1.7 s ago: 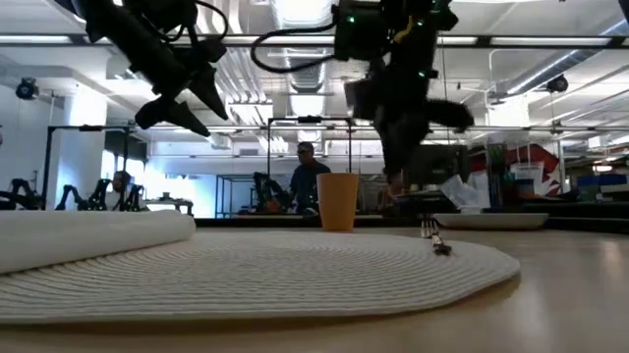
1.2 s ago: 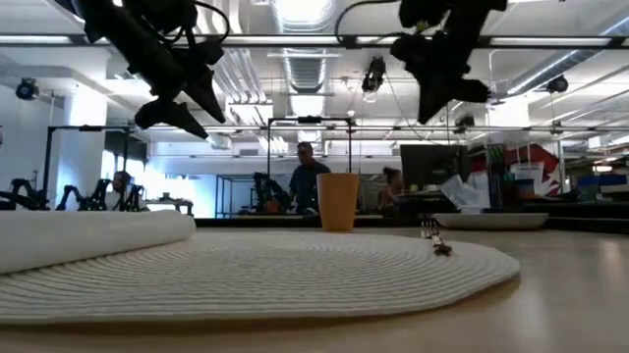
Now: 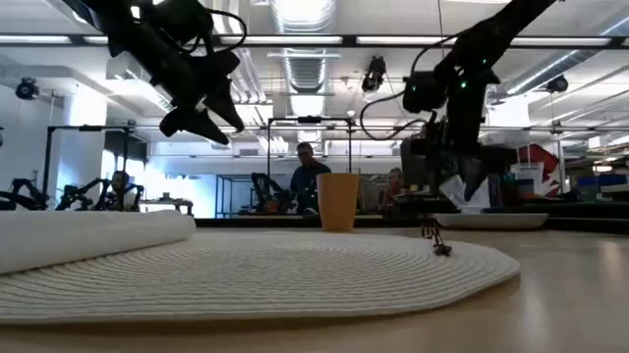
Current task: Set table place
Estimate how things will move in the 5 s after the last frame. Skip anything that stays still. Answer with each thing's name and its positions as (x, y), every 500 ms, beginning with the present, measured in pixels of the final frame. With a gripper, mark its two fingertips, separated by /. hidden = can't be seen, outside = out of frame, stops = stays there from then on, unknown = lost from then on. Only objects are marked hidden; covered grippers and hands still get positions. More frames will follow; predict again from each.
white plate: (490, 222) (475, 198) (460, 174) (436, 157) (378, 169) (321, 176) (278, 180) (259, 224) (251, 234) stops
metal fork: (435, 239) (435, 239) (435, 239) (434, 239) (427, 240) (422, 240) stops
left gripper: (228, 143)/(244, 128) (229, 147)/(245, 134) (231, 152)/(246, 139) (230, 153)/(245, 142) (223, 144)/(234, 135) (215, 132)/(225, 125) (206, 125)/(218, 117) (204, 127)/(218, 118) stops
right gripper: (465, 201)/(470, 197) (443, 175)/(448, 171) (421, 148)/(427, 145) (389, 127)/(395, 124) (312, 127)/(320, 124) (247, 127)/(256, 124) (203, 136)/(213, 132) (192, 133)/(201, 130) (279, 137)/(285, 136) (297, 178)/(302, 178) (327, 203)/(332, 203)

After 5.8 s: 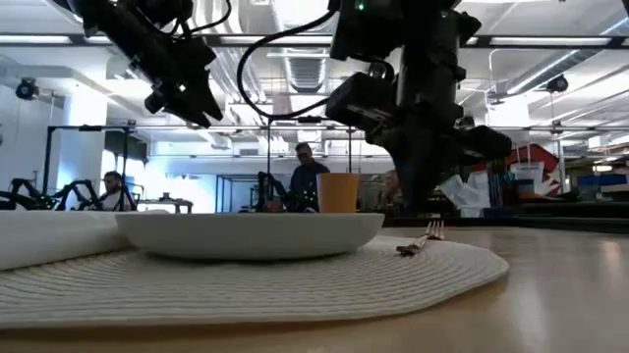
white plate: (250, 234) (250, 234) (250, 234) (256, 236) (264, 237) (269, 238) (269, 238) (269, 238) (269, 238) (268, 238) (253, 235)
round woven placemat: (230, 275) (230, 275) (230, 275) (245, 282) (263, 291) (270, 293) (270, 293) (270, 293) (270, 293) (269, 293) (244, 281)
metal fork: (422, 240) (422, 240) (422, 240) (437, 242) (457, 243) (468, 243) (468, 243) (468, 243) (468, 243) (467, 244) (452, 241)
left gripper: (209, 126)/(222, 120) (208, 130)/(223, 124) (209, 137)/(224, 132) stops
right gripper: (410, 216)/(416, 216) (398, 216)/(405, 216) (399, 227)/(406, 227) (416, 238)/(425, 238) (435, 248)/(447, 249) (446, 224)/(458, 224) (435, 217)/(446, 218) (443, 215)/(455, 215) (491, 212)/(505, 212) (502, 247)/(518, 248) (457, 262)/(472, 262)

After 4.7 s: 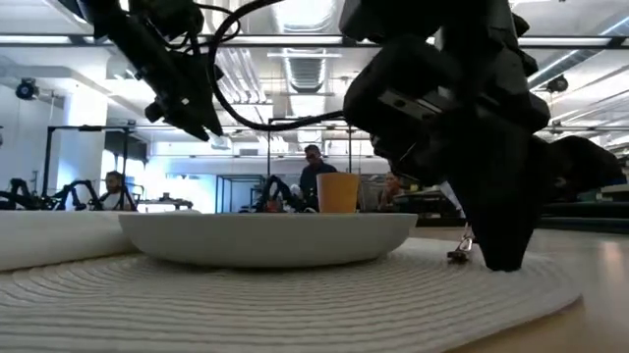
white plate: (267, 238) (244, 233) (233, 230) (238, 230) (239, 230) (245, 230) (252, 230) (274, 230) (286, 230) stops
round woven placemat: (268, 293) (228, 274) (206, 261) (210, 261) (211, 261) (217, 260) (225, 260) (251, 259) (266, 258) stops
metal fork: (466, 244) (443, 239) (431, 236) (434, 236) (434, 236) (438, 236) (442, 236) (460, 235) (471, 234) stops
rolled white cloth napkin: (83, 238) (69, 237) (62, 236) (64, 236) (65, 236) (68, 237) (73, 238) (86, 240) (94, 241) stops
right gripper: (494, 270)/(512, 271) (432, 256)/(445, 257) (395, 247)/(405, 247) (379, 234)/(388, 235) (373, 231)/(380, 233) (391, 236)/(398, 237) (415, 241)/(422, 241) (419, 237)/(427, 237) (407, 225)/(415, 226) (455, 203)/(463, 203) (526, 199)/(544, 199)

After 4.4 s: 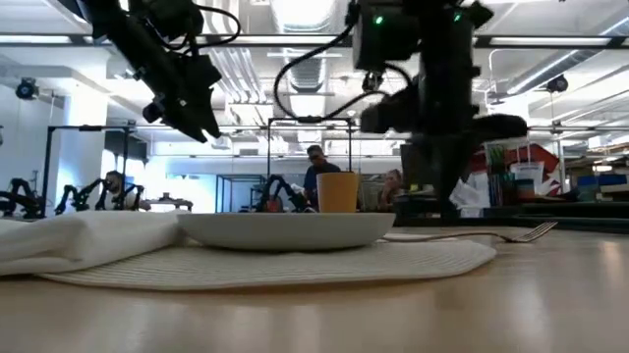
white plate: (286, 230) (286, 230) (286, 230) (282, 231) (275, 231) (275, 231) (275, 231) (275, 231) (275, 231) (269, 231) (267, 231)
metal fork: (471, 234) (471, 234) (471, 234) (469, 234) (467, 233) (469, 236) (455, 237) stops
right gripper: (440, 204)/(447, 204) (512, 200)/(528, 200) (539, 208)/(573, 209) (518, 231)/(566, 232) (512, 237)/(553, 239) (494, 227)/(529, 236) (474, 219)/(495, 229) (435, 188)/(444, 192) (413, 209)/(420, 210) (406, 220)/(414, 221) (407, 226)/(416, 227)

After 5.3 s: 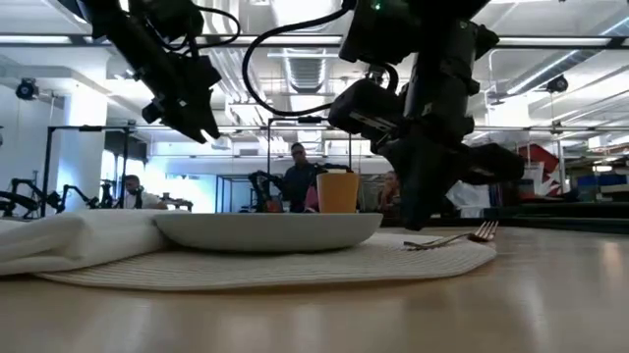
left gripper: (205, 142)/(219, 138) (205, 142)/(219, 138) (205, 142)/(219, 138) (205, 142)/(219, 138) (204, 151)/(218, 147) (204, 157)/(218, 153) stops
right gripper: (408, 229)/(418, 230) (409, 231)/(419, 233) (421, 238)/(432, 239) (439, 240)/(451, 241) (430, 229)/(440, 230) (413, 234)/(422, 236) (409, 240)/(419, 241) (423, 237)/(434, 238) (427, 231)/(438, 232) (421, 221)/(432, 222) (419, 229)/(430, 230)

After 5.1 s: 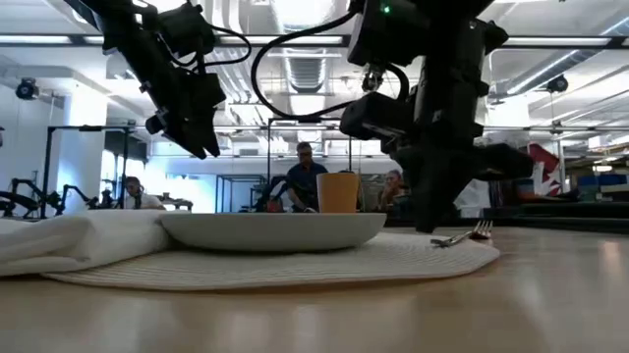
metal fork: (464, 235) (470, 236) (477, 236) stops
left gripper: (204, 159)/(219, 155) (204, 159)/(219, 155) (204, 159)/(219, 155) (204, 159)/(219, 155) (204, 158)/(219, 155) (204, 157)/(218, 154) (165, 175)/(175, 174) (125, 193)/(133, 194) (142, 203)/(150, 204) (149, 204)/(153, 204) (148, 208)/(152, 208)
right gripper: (419, 231)/(429, 233) (429, 238)/(441, 239) (442, 245)/(455, 246) (470, 244)/(484, 245) (466, 229)/(478, 230) (418, 190)/(427, 191) (354, 151)/(361, 153) (291, 113)/(296, 115) (279, 74)/(284, 77) (275, 54)/(280, 58) (275, 54)/(280, 58)

